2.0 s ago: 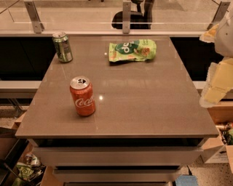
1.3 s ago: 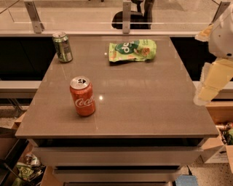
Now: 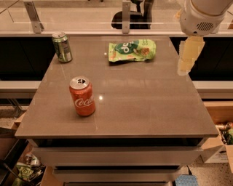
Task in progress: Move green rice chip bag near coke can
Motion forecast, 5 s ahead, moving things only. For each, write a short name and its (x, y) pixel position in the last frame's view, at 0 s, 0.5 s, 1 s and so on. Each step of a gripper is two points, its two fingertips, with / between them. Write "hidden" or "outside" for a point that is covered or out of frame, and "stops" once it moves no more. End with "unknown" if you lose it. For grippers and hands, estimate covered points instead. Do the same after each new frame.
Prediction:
robot gripper with yellow fingers: (182, 73)/(176, 16) (175, 67)/(166, 14) (170, 65)/(161, 15) (166, 63)/(157, 17) (161, 63)/(151, 21) (155, 63)/(145, 24) (150, 63)/(142, 25) (146, 64)/(140, 28) (144, 66)/(138, 33) (142, 65)/(137, 39) (141, 60)/(138, 44)

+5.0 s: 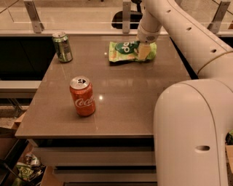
green rice chip bag: (133, 51) (133, 51) (132, 52) (133, 51) (136, 47) (138, 44) (143, 43) (145, 48) (146, 55) (146, 64) (145, 72)
robot gripper with yellow fingers: (141, 60)/(138, 44) (140, 59)/(139, 47) (140, 58)/(138, 48) (141, 56)/(140, 45) (145, 52)/(143, 42) (148, 50)/(146, 40) (153, 50)/(151, 39) (156, 57)/(154, 45) (156, 64)/(155, 52) (156, 72)/(155, 60) (156, 80)/(155, 68)

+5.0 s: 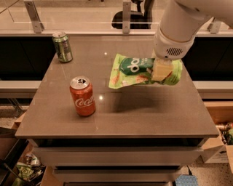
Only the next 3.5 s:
green rice chip bag: (145, 72) (143, 79) (141, 86) (139, 96) (137, 102) (137, 105) (136, 105) (136, 108)
robot gripper with yellow fingers: (156, 80)/(155, 68) (154, 88)/(153, 76) (152, 95)/(151, 83) (150, 105)/(149, 93) (148, 111)/(148, 99) (148, 114)/(147, 102) (147, 115)/(147, 102) (147, 121)/(146, 91)

